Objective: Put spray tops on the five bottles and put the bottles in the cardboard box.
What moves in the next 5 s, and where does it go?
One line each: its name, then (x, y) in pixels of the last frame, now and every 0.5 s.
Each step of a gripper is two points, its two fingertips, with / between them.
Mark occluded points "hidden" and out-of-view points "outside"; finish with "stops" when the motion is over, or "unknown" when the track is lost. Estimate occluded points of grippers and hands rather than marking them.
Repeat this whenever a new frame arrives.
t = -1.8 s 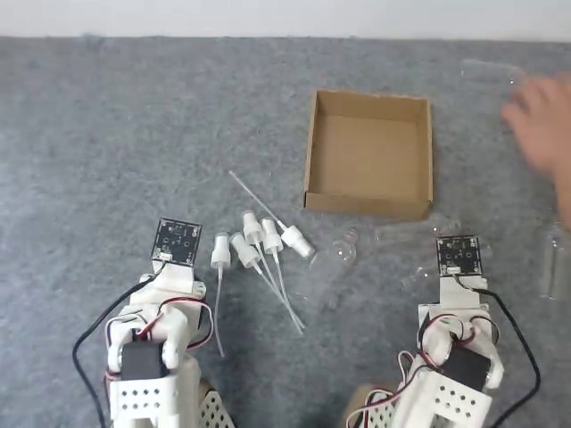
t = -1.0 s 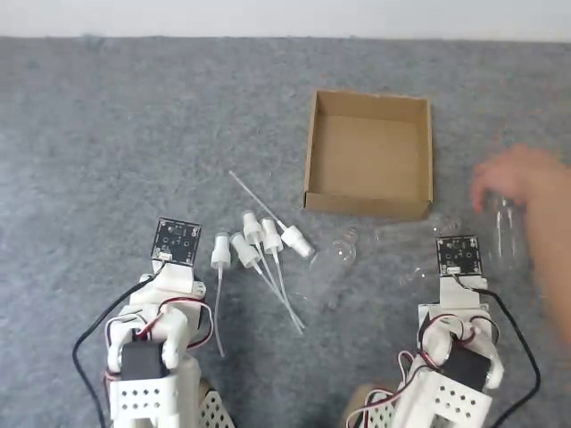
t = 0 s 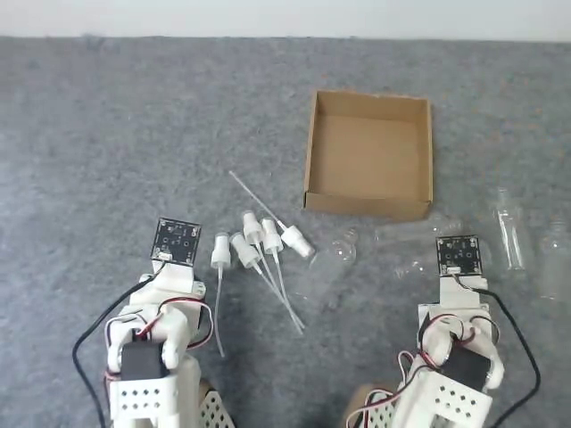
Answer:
right gripper: (439, 290)/(449, 290) (439, 290)/(449, 290) (439, 290)/(449, 290) (439, 290)/(449, 290) (439, 290)/(449, 290) (439, 290)/(449, 290) (439, 290)/(449, 290) (439, 290)/(449, 290) (435, 283)/(445, 282) (475, 244)/(491, 246) (518, 248)/(547, 259)

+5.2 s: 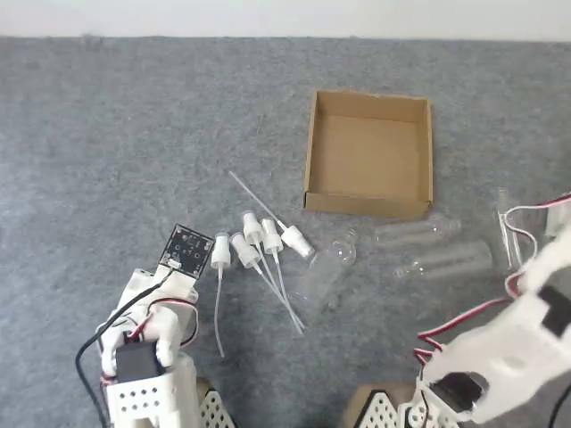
clear plastic bottle: hidden hidden hidden hidden hidden (375, 237) (374, 223) (363, 211) (309, 238) (254, 266) (246, 269)
white spray top with tube: (219, 279) (219, 279) (219, 279) (219, 279) (216, 280) (213, 281) (203, 270) (189, 247) (177, 202) (165, 157) (160, 150)
left gripper: (170, 287)/(178, 291) (169, 286)/(178, 290) (161, 277)/(172, 281) (146, 255)/(164, 261) (171, 253)/(190, 258) (195, 252)/(215, 255) (198, 239)/(218, 242) (182, 213)/(204, 216) (156, 165)/(183, 162) (130, 117)/(161, 108) (123, 110)/(155, 99)
right gripper: (535, 250)/(569, 264) (524, 242)/(567, 257) (531, 223)/(562, 233) (495, 207)/(527, 207) (436, 221)/(469, 215) (378, 235)/(412, 224) (352, 225)/(388, 211) (339, 210)/(375, 194) (285, 243)/(318, 221) (232, 277)/(261, 247) (223, 280)/(252, 250)

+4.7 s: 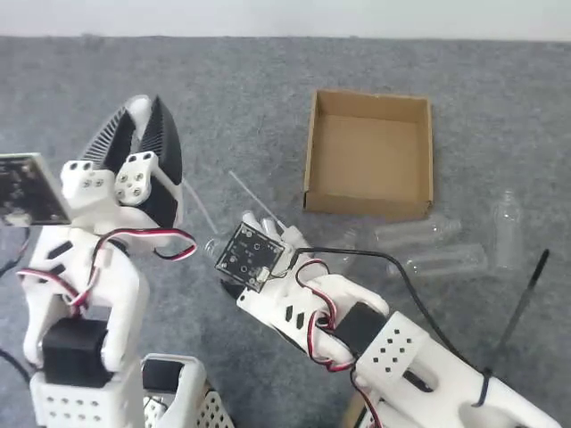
clear plastic bottle: (244, 271) (247, 267) (251, 266) (262, 246) (269, 233) (271, 231) (272, 230) (272, 230) (271, 230) (328, 163) (271, 131)
white spray top with tube: (162, 148) (159, 151) (184, 170) (216, 181) (234, 186) (249, 195) (260, 202) (261, 201) (260, 201) (323, 124) (260, 86)
left gripper: (125, 108)/(157, 97) (121, 111)/(154, 100) (153, 129)/(185, 119) (185, 144)/(216, 135) (190, 146)/(221, 140) (188, 146)/(220, 144) (188, 148)/(220, 148) (215, 154)/(247, 158) (208, 161)/(239, 165) (211, 172)/(242, 177) (257, 199)/(302, 231)
right gripper: (221, 284)/(250, 252) (224, 277)/(254, 249) (229, 277)/(258, 248) (238, 251)/(273, 223) (244, 233)/(283, 205) (245, 231)/(284, 204) (246, 230)/(285, 203) (246, 230)/(286, 203) (246, 229)/(286, 202) (299, 155)/(352, 142) (241, 136)/(289, 117)

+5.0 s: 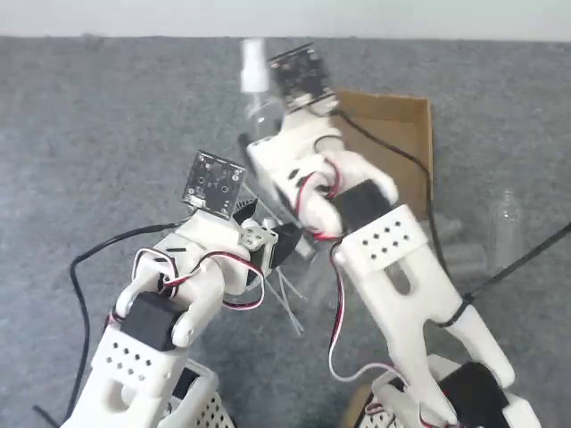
clear plastic bottle: (271, 131) (273, 157) (318, 122) (347, 88) (342, 100) (339, 113) (340, 112) (344, 115) (347, 118) (348, 118) hidden
white spray top with tube: (260, 86) (267, 116) (320, 83) (354, 53) (349, 68) (345, 81) (347, 80) (353, 84) (357, 88) stops
left gripper: (257, 199)/(302, 231) (253, 191)/(298, 226) (247, 191)/(296, 214) (244, 192)/(279, 201) (244, 192)/(268, 196) stops
right gripper: (241, 136)/(289, 117) (245, 154)/(292, 139) (291, 114)/(341, 107) (325, 76)/(369, 77) (326, 85)/(362, 88) (324, 97)/(359, 101) (325, 97)/(360, 100) (328, 100)/(367, 102) (331, 103)/(373, 103) (332, 99)/(377, 100) (336, 61)/(384, 62)

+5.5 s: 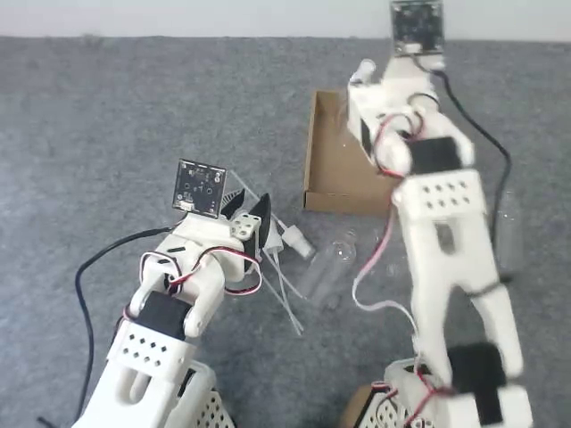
clear plastic bottle: (352, 119) (352, 119) (352, 119) (352, 119) (352, 119) (352, 119) (349, 119) (347, 119) (348, 122) (349, 127) (350, 132)
clear plastic bottle: (417, 233) (417, 233) (417, 233) (417, 233) (417, 233) (417, 233) (417, 234) (417, 235) (419, 240) (420, 245) (422, 250)
clear plastic bottle: (440, 261) (440, 261) (440, 261) (440, 261) (440, 261) (440, 261) (440, 261) (440, 261) (441, 266) (442, 271) (443, 277)
white spray top with tube: (359, 90) (359, 90) (359, 90) (359, 90) (359, 90) (359, 90) (356, 90) (354, 89) (354, 93) (354, 98) (355, 103)
open cardboard box: (369, 153) (369, 153) (369, 153) (369, 153) (369, 153) (368, 154) (366, 154) (363, 154) (363, 158) (363, 163) (364, 168)
right gripper: (361, 78)/(414, 77) (385, 106)/(432, 104) (410, 134)/(450, 132) (413, 150)/(449, 146) (408, 158)/(442, 155) (407, 162)/(438, 160) (408, 165)/(434, 162) (409, 167)/(429, 165) (411, 171)/(429, 169) (413, 176)/(429, 173) (415, 181)/(430, 178)

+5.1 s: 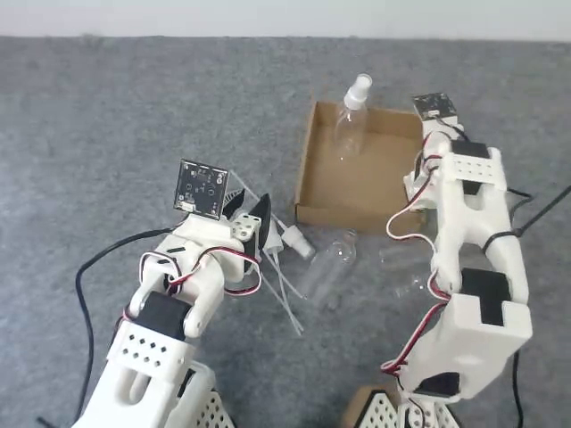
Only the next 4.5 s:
left gripper: (244, 188)/(268, 193) (244, 188)/(268, 193) (244, 188)/(268, 193) (244, 188)/(268, 193) (244, 188)/(268, 193) (244, 188)/(268, 193) (241, 187)/(264, 191) (227, 188)/(252, 193) (236, 219)/(258, 226) (232, 226)/(253, 231)
right gripper: (416, 182)/(430, 178) (421, 185)/(436, 181) (419, 179)/(440, 174) (417, 162)/(449, 158) (448, 187)/(483, 189) (479, 212)/(517, 219) (489, 235)/(529, 247) (518, 266)/(551, 281) (528, 273)/(558, 289) (531, 271)/(558, 287)

